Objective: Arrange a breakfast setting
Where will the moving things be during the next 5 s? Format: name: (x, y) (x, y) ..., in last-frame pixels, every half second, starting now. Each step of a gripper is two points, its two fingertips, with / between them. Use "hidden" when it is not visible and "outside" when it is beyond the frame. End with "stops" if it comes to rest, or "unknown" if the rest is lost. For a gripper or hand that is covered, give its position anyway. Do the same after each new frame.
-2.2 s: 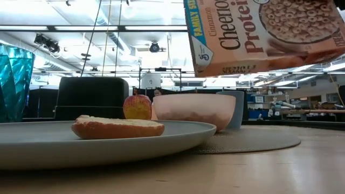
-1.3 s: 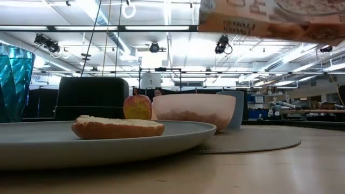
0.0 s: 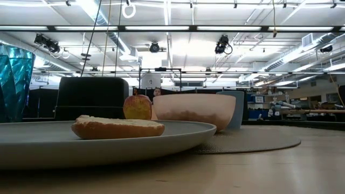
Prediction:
orange Cheerios cereal box: hidden hidden hidden hidden hidden hidden hidden (241, 6) (243, 3) (252, 15) (275, 48)
robot's right gripper: outside outside outside outside outside outside outside outside outside outside (273, 29)/(274, 29)

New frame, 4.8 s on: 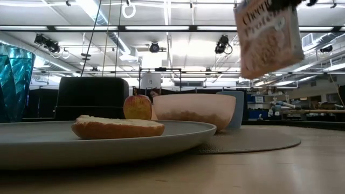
orange Cheerios cereal box: (269, 32) (280, 66) (281, 77) stops
robot's right gripper: (267, 9)/(267, 9) (277, 52)/(277, 51) (275, 64)/(278, 64) (267, 59)/(278, 57) (261, 42)/(278, 40) (262, 29)/(278, 28) (262, 13)/(279, 12) outside outside outside outside

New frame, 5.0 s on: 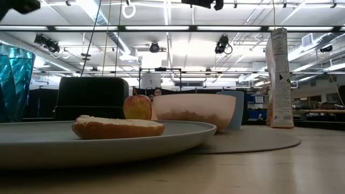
metal spoon: hidden hidden hidden (3, 74) (8, 52) (17, 36) (26, 27) (35, 17) (57, 10) (111, 9) (132, 13)
translucent teal tumbler: (6, 86) (6, 86) (3, 87) (6, 88) (10, 88) (14, 88) (16, 88) (18, 87) stops
robot's left gripper: outside outside outside outside outside outside outside outside outside outside (116, 3)/(114, 3)
robot's right gripper: outside/(183, 1) outside/(177, 10) outside/(177, 11) outside/(175, 13) outside/(172, 14) (154, 2)/(164, 22) (153, 4)/(163, 23) outside/(163, 20) outside outside outside/(163, 8)

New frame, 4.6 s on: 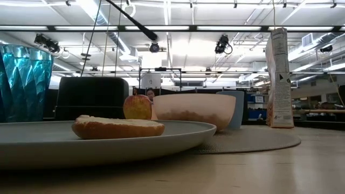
metal spoon: (119, 9) (134, 14) (149, 19) (164, 24) (165, 24) (167, 25) (179, 28) (235, 35) (285, 54) (283, 89) (280, 101)
robot's left gripper: outside (118, 4)/(116, 4) (130, 2)/(128, 3) (133, 6)/(131, 7) (136, 7)/(134, 8) (139, 5)/(136, 7) outside/(132, 2) outside outside outside outside
robot's right gripper: outside outside/(165, 12) (173, 25)/(169, 31) (163, 17)/(161, 23) (166, 25)/(164, 29) (167, 28)/(166, 29) (170, 24)/(170, 25) (219, 46)/(220, 47) (268, 74)/(270, 75) (266, 105)/(269, 105) (265, 121)/(267, 121)

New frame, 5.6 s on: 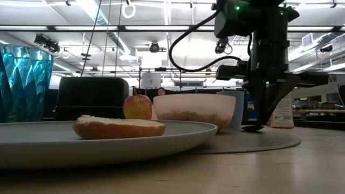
metal spoon: (274, 106) (275, 119) (275, 130) (275, 133) stops
robot's left gripper: outside outside outside outside outside outside outside (50, 13)/outside outside (3, 45)/outside (16, 11)/outside
robot's right gripper: (260, 122)/(263, 122) (261, 130)/(264, 130) (253, 128)/(265, 130) (230, 61)/(237, 66) outside/(216, 5) outside (220, 23)/(220, 23) (220, 20)/(220, 20) (216, 23)/(216, 24) (214, 20)/(214, 21) (214, 21)/(214, 21)

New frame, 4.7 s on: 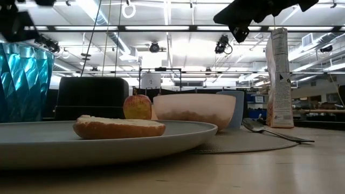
translucent teal tumbler: (19, 86) (20, 86) (26, 87) (36, 89) (43, 90) (48, 91) (51, 91) stops
robot's left gripper: (7, 33)/outside (2, 16)/outside (6, 53)/outside (31, 55)/(16, 52) (42, 66)/(32, 67) (55, 65)/(49, 67) (62, 65)/(57, 67) (81, 53)/(78, 49) outside outside (71, 4)/outside
robot's right gripper: (214, 20)/(214, 21) (216, 23)/(216, 24) (215, 26)/(215, 26) (215, 25)/(215, 26) (215, 25)/(215, 25) (215, 23)/(214, 23) (214, 21)/(214, 22) (214, 22)/(214, 22) outside outside outside

